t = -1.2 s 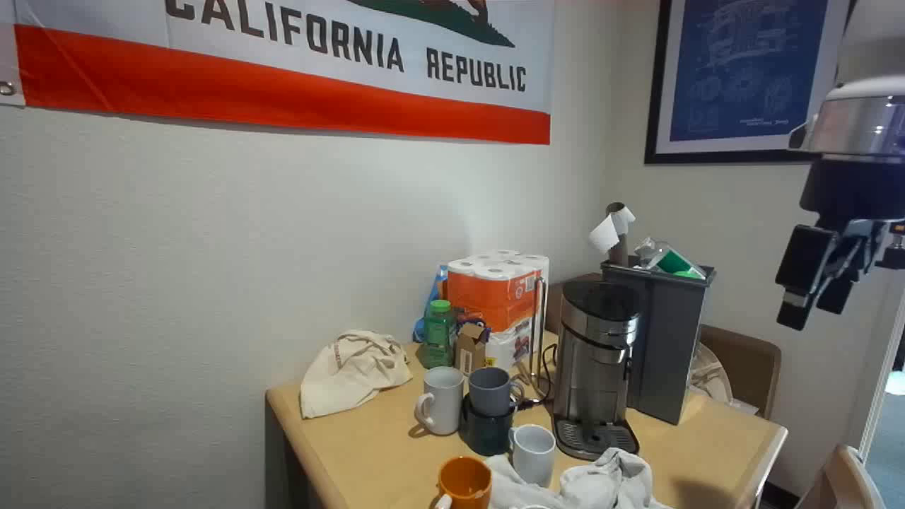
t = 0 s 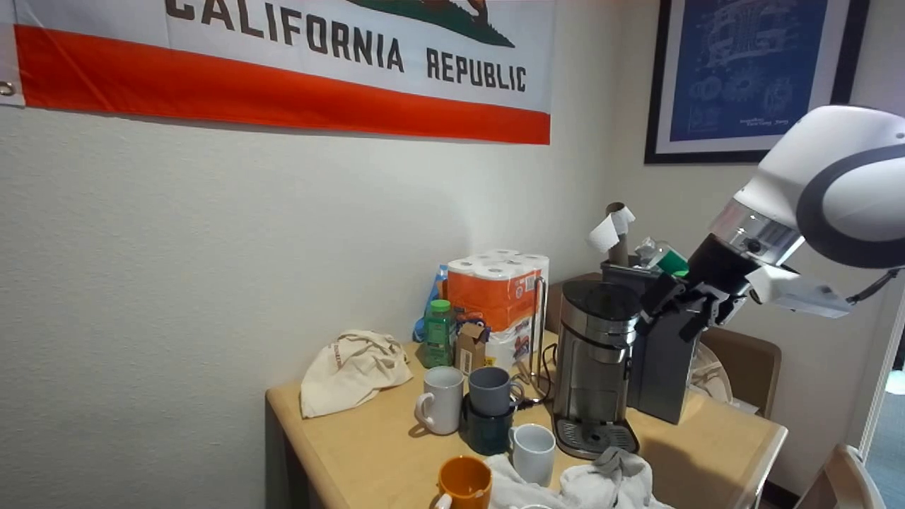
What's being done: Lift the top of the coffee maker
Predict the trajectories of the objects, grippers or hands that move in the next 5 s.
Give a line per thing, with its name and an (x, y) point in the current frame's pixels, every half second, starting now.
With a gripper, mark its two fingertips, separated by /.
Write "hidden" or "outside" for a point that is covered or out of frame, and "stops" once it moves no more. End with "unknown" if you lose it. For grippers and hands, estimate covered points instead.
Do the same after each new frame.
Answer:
gripper: (681, 338)/(640, 333) (674, 332)/(631, 316) (675, 345)/(631, 318) (662, 337)/(623, 302) (654, 335)/(617, 299) (645, 326)/(611, 288) (642, 317)/(613, 277) (643, 321)/(617, 281) (641, 329)/(617, 288) (623, 323)/(603, 281) (618, 321)/(601, 279)

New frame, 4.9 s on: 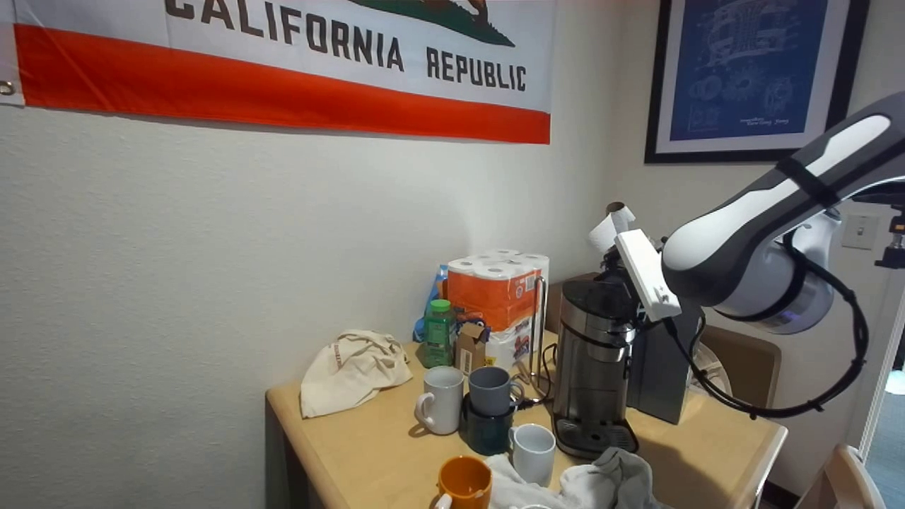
gripper: (618, 324)/(600, 282) (617, 309)/(601, 268) (612, 307)/(597, 265) (605, 298)/(590, 255) (605, 290)/(590, 247) (606, 278)/(593, 234) (606, 281)/(591, 237) (614, 308)/(591, 265) (625, 322)/(594, 284) (631, 312)/(594, 280) (655, 291)/(610, 270)

